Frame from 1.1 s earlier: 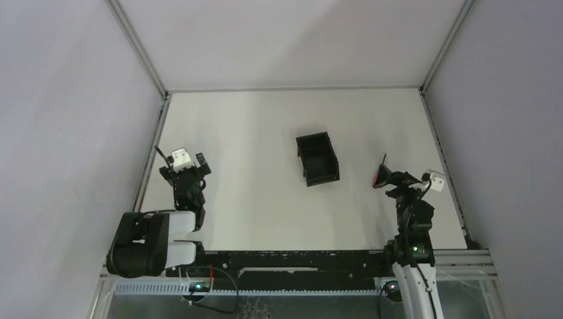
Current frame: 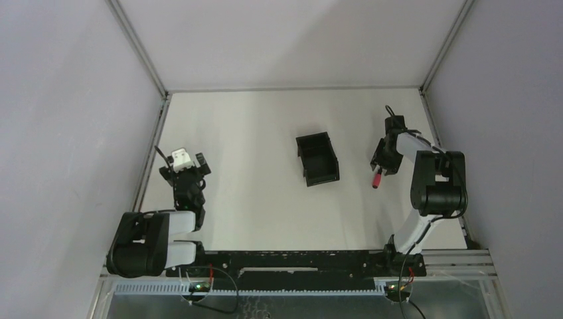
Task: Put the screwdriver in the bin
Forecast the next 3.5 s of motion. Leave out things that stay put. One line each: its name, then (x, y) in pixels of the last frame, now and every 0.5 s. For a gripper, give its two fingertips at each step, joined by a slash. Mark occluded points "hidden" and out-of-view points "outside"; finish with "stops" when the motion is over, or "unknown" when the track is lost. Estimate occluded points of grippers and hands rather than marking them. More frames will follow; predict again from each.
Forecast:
red-handled screwdriver: (379, 172) (374, 160) (364, 138) (316, 150) (318, 162) stops
right gripper: (372, 168)/(387, 174) (371, 157)/(376, 159) (360, 135)/(367, 136) (313, 152)/(319, 149) (314, 163)/(321, 160) (314, 152)/(328, 149) (355, 167)/(369, 172) (368, 175)/(380, 182)

